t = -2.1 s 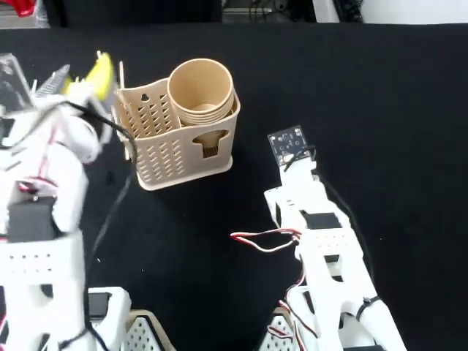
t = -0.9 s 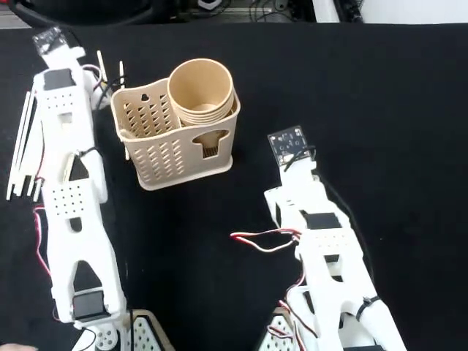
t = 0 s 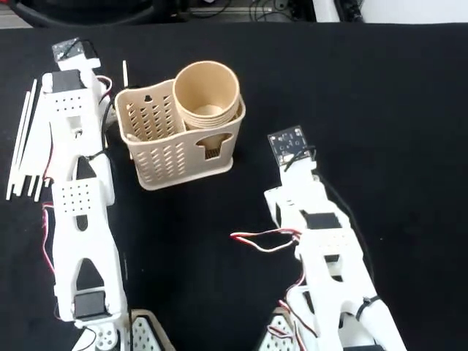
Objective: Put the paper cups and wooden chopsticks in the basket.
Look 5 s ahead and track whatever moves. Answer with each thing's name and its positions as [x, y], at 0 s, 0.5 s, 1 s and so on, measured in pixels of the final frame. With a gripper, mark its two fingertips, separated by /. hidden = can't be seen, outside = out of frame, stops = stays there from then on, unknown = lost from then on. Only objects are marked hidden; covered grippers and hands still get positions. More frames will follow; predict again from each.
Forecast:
wooden chopstick: [105, 102] [86, 95] [56, 65] [93, 64] [128, 69] [159, 135] [165, 143] stops
wooden chopstick: [128, 110] [128, 110] [128, 110] [128, 110] [128, 110] [128, 110] [128, 110] [128, 110] [128, 110] [128, 110] [116, 110]
left gripper: [104, 119]/[110, 118] [84, 102]/[90, 101] [59, 80]/[66, 77] [95, 81]/[103, 80] [126, 88]/[137, 88] [125, 94]/[146, 89] [52, 89]/[75, 76] [62, 94]/[84, 86] [91, 92]/[111, 85] [107, 104]/[126, 99] [110, 106]/[118, 104]

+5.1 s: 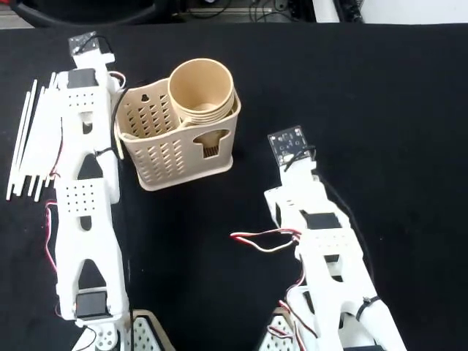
wooden chopstick: [113, 110] hidden hidden hidden [121, 61] [134, 100] [146, 139] stops
wooden chopstick: [64, 132] [64, 132] [64, 132] [64, 132] [64, 132] [64, 132] [64, 132] [64, 132] [64, 132] [59, 134] [41, 113]
wooden chopstick: [56, 130] [56, 130] [56, 130] [56, 130] [56, 130] [56, 130] [56, 130] [56, 130] [56, 130] [54, 132] [38, 112]
left gripper: [110, 105]/[116, 104] [75, 92]/[81, 90] [41, 78]/[47, 76] [41, 67]/[47, 65] [93, 58]/[100, 57] [111, 64]/[128, 59] [69, 77]/[96, 68] [27, 97]/[52, 90] [48, 130]/[70, 126] [52, 133]/[63, 131] [38, 113]/[45, 112]

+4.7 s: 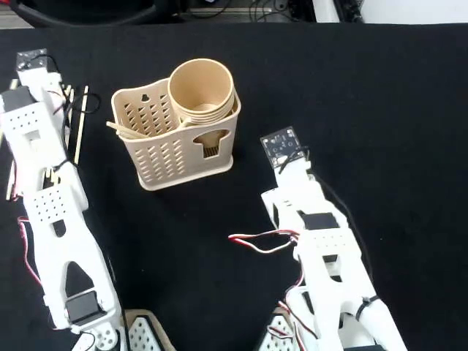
wooden chopstick: [57, 135] [31, 99] hidden hidden hidden [91, 217] [99, 194] [100, 193] [100, 191] stops
wooden chopstick: [53, 133] [28, 99] hidden hidden hidden [96, 225] [68, 276] stops
left gripper: [53, 135]/[61, 133] [27, 99]/[34, 97] [1, 61]/[9, 59] [0, 42]/[0, 40] [2, 65]/[4, 63] [9, 73]/[15, 72] [27, 80]/[36, 76] [20, 129]/[39, 121] [41, 143]/[59, 136] [61, 157]/[79, 151] [78, 168]/[94, 162]

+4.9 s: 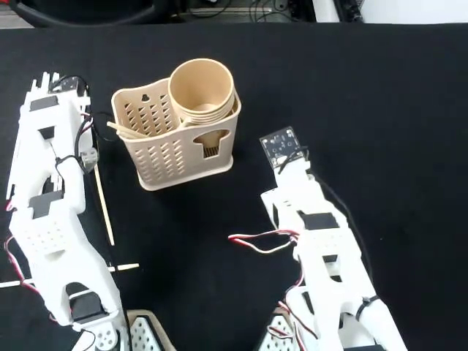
wooden chopstick: [100, 188] [100, 188] [99, 188] [94, 191] [91, 192] [91, 192] [91, 192] [91, 192] [91, 192] [91, 192] [75, 167]
left gripper: [78, 168]/[94, 162] [78, 168]/[95, 161] [79, 171]/[92, 166] [76, 163]/[83, 161] [47, 124]/[54, 122] [46, 93]/[53, 91] [54, 102]/[63, 99] [61, 131]/[76, 126] [71, 151]/[85, 147] [82, 168]/[92, 165] [65, 134]/[72, 132]

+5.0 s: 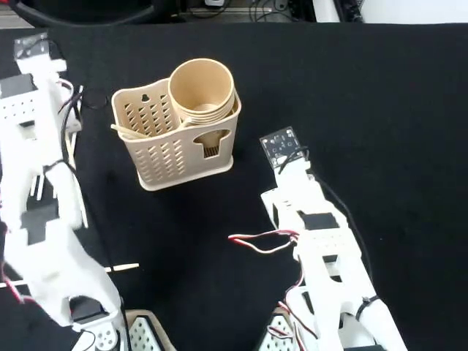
wooden chopstick: [75, 167] [59, 107] [97, 87] [137, 129] [146, 142] [148, 145] stops
left gripper: [65, 134]/[72, 132] [45, 76]/[54, 72] [75, 62]/[91, 58] [113, 79]/[144, 76] [86, 135]/[115, 130] [42, 198]/[64, 190] [8, 255]/[23, 244] [14, 282]/[25, 264] [23, 279]/[31, 261] [28, 279]/[35, 263] [32, 278]/[39, 265]

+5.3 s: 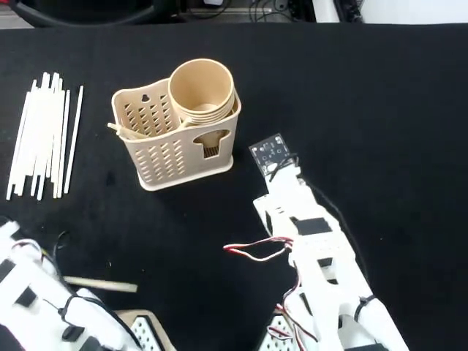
wooden chopstick: [65, 279] [69, 273] [69, 271] [70, 268] [73, 265] [84, 248] [95, 240] [106, 231] [104, 233] [101, 228] [94, 209]
left gripper: [35, 278]/[41, 266] [36, 244]/[49, 231] [29, 254]/[41, 239] [28, 262]/[36, 250] [33, 256]/[38, 250] [36, 213]/[42, 207] [55, 213]/[66, 204] [73, 212]/[89, 200] [78, 215]/[89, 206] [79, 209]/[86, 203] [73, 187]/[79, 183]

